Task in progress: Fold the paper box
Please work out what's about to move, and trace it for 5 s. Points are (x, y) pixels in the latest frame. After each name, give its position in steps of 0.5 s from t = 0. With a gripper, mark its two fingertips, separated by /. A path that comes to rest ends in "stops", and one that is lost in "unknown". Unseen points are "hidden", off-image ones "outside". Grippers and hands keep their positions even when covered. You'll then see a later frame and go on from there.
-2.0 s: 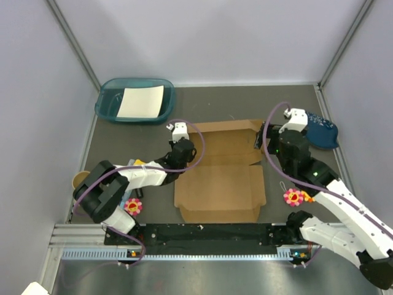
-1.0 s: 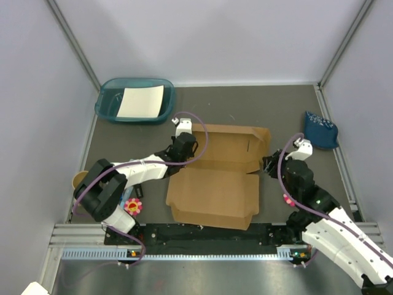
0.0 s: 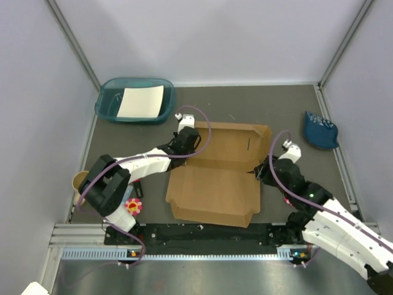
robot's right gripper: (256, 169)/(265, 171) (263, 154)/(277, 157) (267, 150)/(270, 150) (267, 151)/(267, 151) (257, 152)/(257, 152) (248, 150)/(249, 150) (242, 150)/(254, 151) (237, 148)/(249, 148) (237, 143)/(250, 143) (238, 139)/(250, 139) (239, 140)/(253, 140)

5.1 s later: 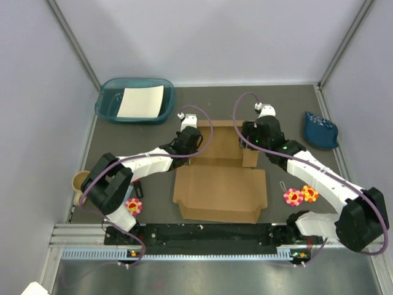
robot's right gripper: (241, 138)/(255, 138) (255, 140)/(270, 141) (259, 153)/(273, 155) (250, 152)/(264, 153) (243, 150)/(257, 150) (240, 150)/(254, 150) (240, 152)/(255, 152) (244, 153)/(257, 153) (247, 155)/(255, 155) (255, 152)/(255, 152) (253, 154)/(256, 154)

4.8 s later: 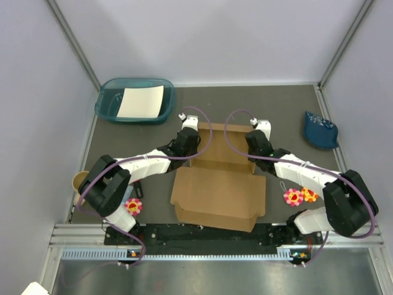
brown cardboard box: (220, 178) (222, 176) (221, 177) (220, 178) (219, 179) (219, 184) (221, 176) (221, 169) stops
robot's left gripper: (194, 145)/(194, 145) (193, 145)/(193, 145) (193, 146)/(193, 146) (193, 147)/(193, 147) (192, 148)/(192, 148) (192, 152)/(192, 152) (190, 145)/(190, 145) (189, 139)/(189, 139) (193, 137)/(193, 137) (190, 141)/(198, 143) (183, 149)/(197, 152)
robot's right gripper: (253, 152)/(256, 152) (255, 151)/(255, 151) (251, 150)/(262, 150) (256, 145)/(256, 145) (255, 147)/(256, 147) (248, 148)/(260, 148) (239, 151)/(257, 149) (248, 141)/(266, 141) (246, 129)/(260, 133) stops

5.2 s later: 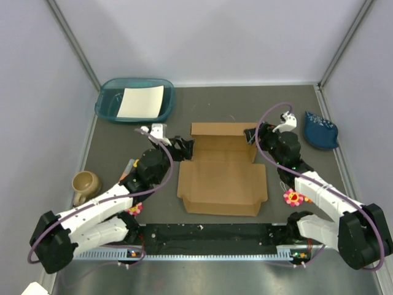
robot's left gripper: (176, 138)/(192, 139) (192, 134)/(202, 133) (193, 133)/(199, 132) (193, 133)/(199, 133) (195, 134)/(200, 133) (195, 134)/(202, 133) (195, 131)/(203, 129) (196, 127)/(204, 124) (197, 124)/(201, 122) stops
robot's right gripper: (247, 130)/(260, 133) (250, 133)/(259, 135) (251, 136)/(259, 139) (252, 137)/(258, 141) (253, 138)/(266, 146) (259, 135)/(263, 138) (258, 136)/(263, 139) (258, 136)/(263, 139) (258, 135)/(264, 138) (258, 130)/(270, 137) (260, 130)/(265, 133)

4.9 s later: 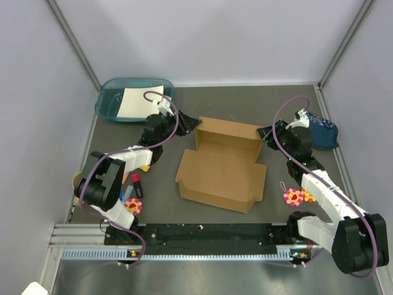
brown cardboard box: (223, 165) (223, 165) (223, 165) (223, 165) (223, 165) (223, 165) (223, 165) (223, 163) (226, 148) (249, 114) (235, 133)
robot's left gripper: (197, 122)/(201, 121) (197, 123)/(200, 122) (195, 123)/(200, 122) (175, 115)/(185, 111) (153, 132)/(164, 128) (149, 141)/(160, 136) (143, 145)/(156, 138) (140, 146)/(152, 137) (122, 120)/(134, 111) (128, 128)/(139, 120) (178, 136)/(184, 139)
robot's right gripper: (260, 130)/(265, 133) (261, 134)/(265, 136) (263, 134)/(273, 140) (264, 120)/(281, 124) (218, 139)/(229, 125) (222, 139)/(226, 126) (230, 131)/(232, 124) (231, 126)/(231, 125) (253, 103)/(253, 103) (278, 130)/(278, 130) (269, 163)/(269, 163)

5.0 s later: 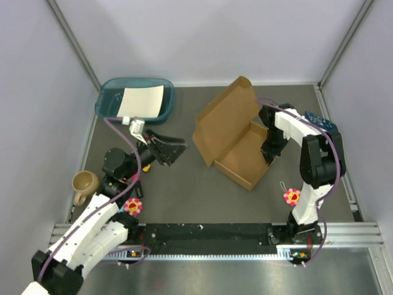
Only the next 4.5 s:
brown cardboard box: (234, 135) (232, 138) (224, 142) (216, 139) stops
robot's left gripper: (184, 139)/(189, 144) (220, 159)/(227, 165) (217, 125)/(227, 127) (220, 107)/(231, 108) (216, 107)/(227, 109) (156, 109)/(173, 110) (136, 161)/(152, 148) (144, 164)/(152, 146) (140, 173)/(147, 157) (144, 161)/(145, 160)
robot's right gripper: (270, 165)/(270, 165) (267, 167)/(267, 167) (257, 175)/(257, 175) (247, 170)/(249, 172) (242, 157)/(255, 168) (251, 151)/(267, 156) stops

